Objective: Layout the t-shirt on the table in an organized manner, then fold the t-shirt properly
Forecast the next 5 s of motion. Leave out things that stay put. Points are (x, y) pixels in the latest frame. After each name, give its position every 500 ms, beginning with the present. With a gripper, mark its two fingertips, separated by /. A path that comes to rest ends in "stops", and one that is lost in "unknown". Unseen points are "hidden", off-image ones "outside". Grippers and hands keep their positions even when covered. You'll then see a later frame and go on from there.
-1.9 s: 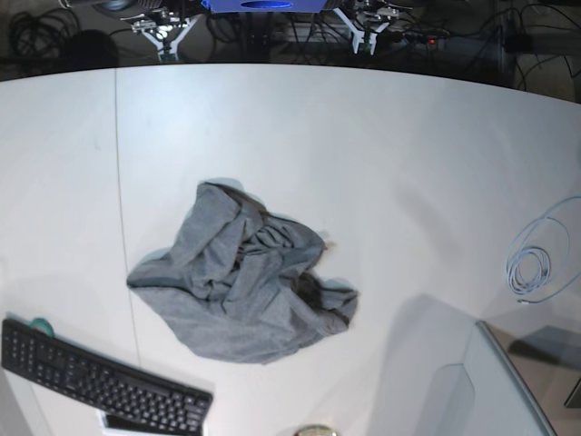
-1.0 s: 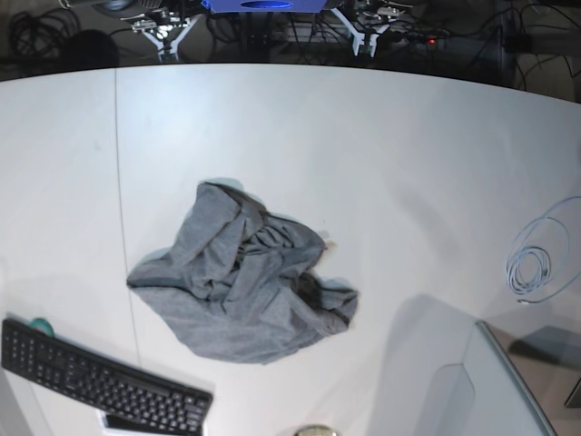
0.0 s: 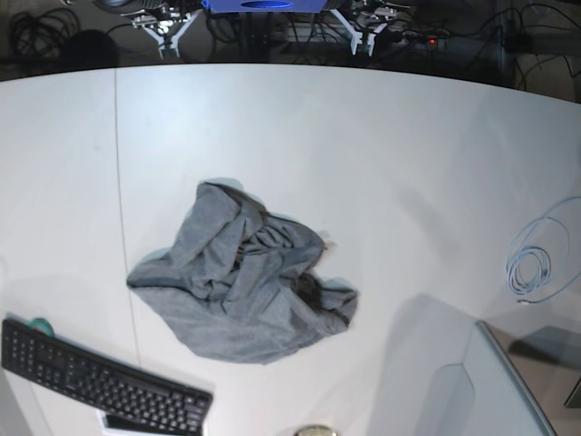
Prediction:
grey t-shirt: (243, 282) (243, 282) (243, 282) (243, 282) (243, 282) (243, 282) (241, 280) (237, 264) (236, 227) stops
robot's left gripper: (355, 13)/(347, 12) (351, 10)/(348, 9) outside outside (391, 140)/(391, 140) (373, 227)/(373, 227) (328, 263)/(328, 263) (326, 231)/(326, 231) (326, 170)/(326, 170) (474, 175)/(474, 175) (536, 167)/(536, 167)
robot's right gripper: (179, 13)/(177, 13) (177, 4)/(173, 4) outside outside (85, 87)/(85, 87) (148, 235)/(110, 242) (209, 242)/(174, 249) (132, 239)/(131, 239) (87, 232)/(85, 233) (208, 210)/(172, 235) (315, 192)/(282, 218)

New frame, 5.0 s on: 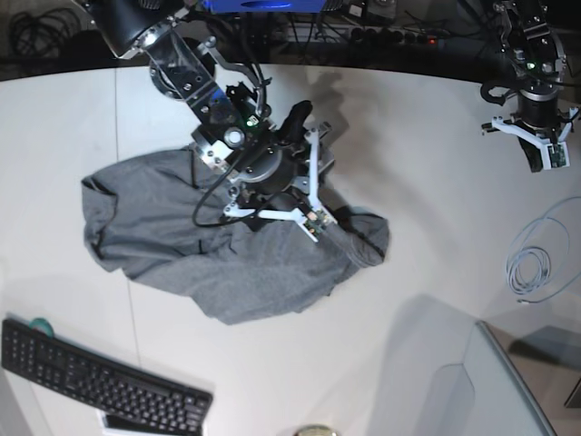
grey t-shirt: (236, 227) (236, 227) (233, 229) (229, 230) (223, 244) (240, 224) (234, 230) (234, 230) (234, 230) (238, 223) (245, 232)
robot's left gripper: (536, 167)/(536, 167) (538, 167)/(537, 167) (426, 184)/(404, 179) (268, 192)/(250, 177) (292, 207)/(275, 193) (423, 236)/(401, 227) (298, 221)/(278, 210) (321, 280)/(282, 241) (319, 300)/(276, 268) (299, 285)/(297, 284) (340, 392)/(338, 391)
robot's right gripper: (315, 192)/(282, 218) (305, 202)/(305, 203) (248, 249)/(247, 250) (178, 289)/(177, 289) (101, 355)/(100, 355) (66, 356)/(65, 357) (62, 370)/(61, 370) (64, 369)/(63, 369) (68, 367)/(67, 367) (77, 350)/(76, 350) (108, 361)/(107, 362)

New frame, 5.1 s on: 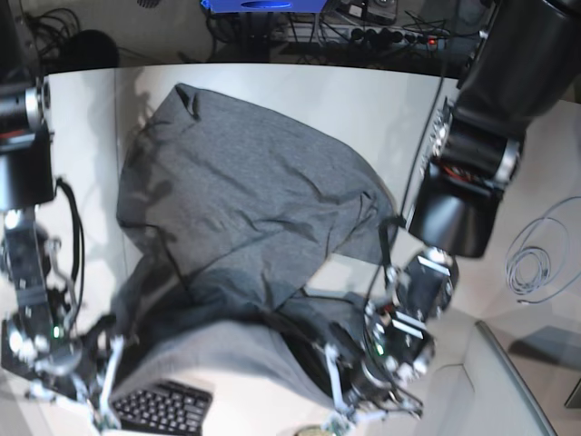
grey t-shirt: (247, 236) (249, 362) (222, 376) (243, 296) (245, 286) (245, 284) (247, 278) (231, 250) (227, 243) (225, 260) (227, 253)
robot's left gripper: (352, 403)/(350, 402) outside (401, 394)/(399, 392) (328, 178)/(326, 176) (344, 174)/(312, 124) (365, 246)/(361, 243) (366, 225)/(366, 225) (275, 172)/(275, 172) (361, 305)/(361, 305) (381, 280)/(381, 280) (372, 193)/(372, 193)
robot's right gripper: (104, 393)/(103, 394) outside (53, 357)/(52, 357) (79, 224)/(78, 224) (65, 235)/(25, 248) (96, 227)/(79, 234) (112, 212)/(112, 213) (66, 272)/(65, 272) (142, 188)/(142, 188) (156, 176)/(156, 176) (101, 232)/(101, 232)

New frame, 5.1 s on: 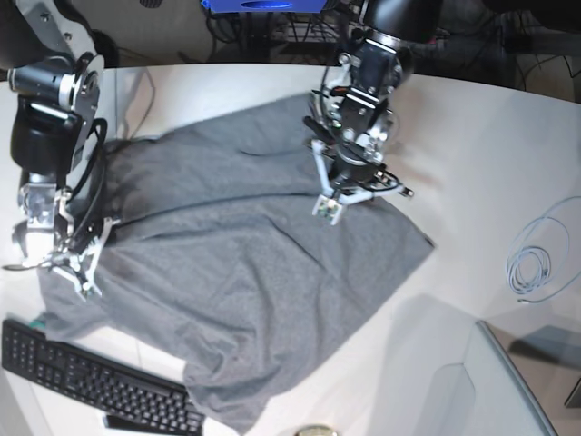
grey t-shirt: (227, 251) (222, 249) (218, 247) (214, 246) (214, 246) (214, 245) (208, 244) (195, 242) (195, 235) stops
robot's left gripper: (347, 186)/(347, 186) (384, 252)/(384, 252) (391, 234)/(391, 234) (400, 206)/(400, 206) (472, 160)/(437, 167) (416, 181)/(390, 186) (329, 241)/(327, 240) (259, 173)/(259, 171) (306, 221)/(270, 170) (300, 196)/(275, 196) (288, 206)/(263, 209)
robot's right gripper: (98, 244)/(98, 244) (81, 234)/(80, 234) (105, 186)/(104, 186) (78, 220)/(78, 220) (102, 197)/(102, 197) (105, 192)/(105, 192) (113, 174)/(112, 174) (108, 175)/(108, 175) (108, 182)/(108, 183) stops

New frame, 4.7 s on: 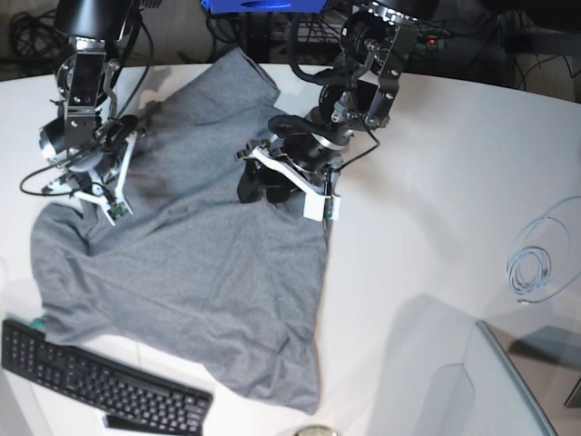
grey t-shirt: (195, 235) (195, 235) (197, 234) (199, 232) (207, 231) (212, 231) (209, 247) (203, 273) (197, 300) (197, 312) (200, 312)
robot's left gripper: (271, 198)/(247, 198) (298, 199)/(274, 202) (282, 202)/(281, 202) (319, 233)/(319, 233) (468, 220)/(468, 220) (500, 198)/(500, 198) (524, 185)/(524, 186) (494, 209)/(493, 209) outside (269, 270)/(268, 270) (210, 233)/(210, 233)
robot's right gripper: (109, 182)/(108, 183) (107, 183)/(107, 183) (108, 187)/(107, 187) (108, 185)/(108, 185) (80, 186)/(49, 179) (121, 152)/(94, 146) (127, 141)/(126, 141) (43, 198)/(42, 197) (42, 417)/(41, 416) (49, 320)/(48, 320) (51, 282)/(50, 282)

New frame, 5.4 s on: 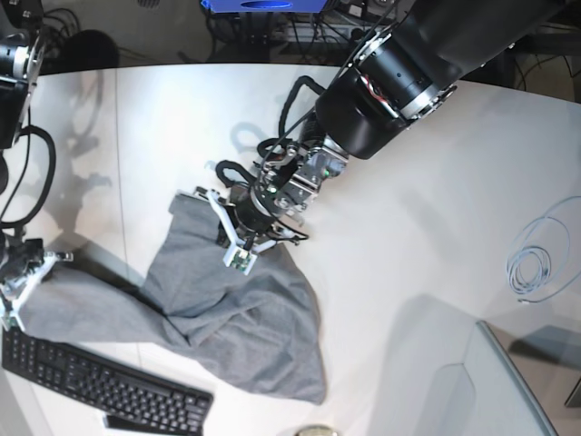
grey t-shirt: (202, 312) (241, 271) (269, 253) (271, 253) (271, 253) (268, 255) (251, 248) (243, 242) (241, 241) stops
robot's left gripper: (232, 236)/(232, 236) (385, 229)/(384, 229) (381, 230)/(381, 231) (424, 143)/(382, 150) (418, 153)/(377, 161) (428, 189)/(426, 188) (288, 184)/(289, 182) (254, 193)/(259, 169) (329, 209)/(308, 193) (348, 202)/(348, 202) (397, 205)/(397, 205)
robot's right gripper: (48, 280)/(47, 280) (95, 208)/(94, 208) (101, 200)/(100, 200) (100, 200)/(98, 200) (99, 200)/(98, 200) (103, 200)/(101, 200) (115, 198)/(113, 199) (114, 192)/(113, 193) (113, 193)/(112, 194) (152, 188)/(118, 198) (269, 175)/(247, 198)

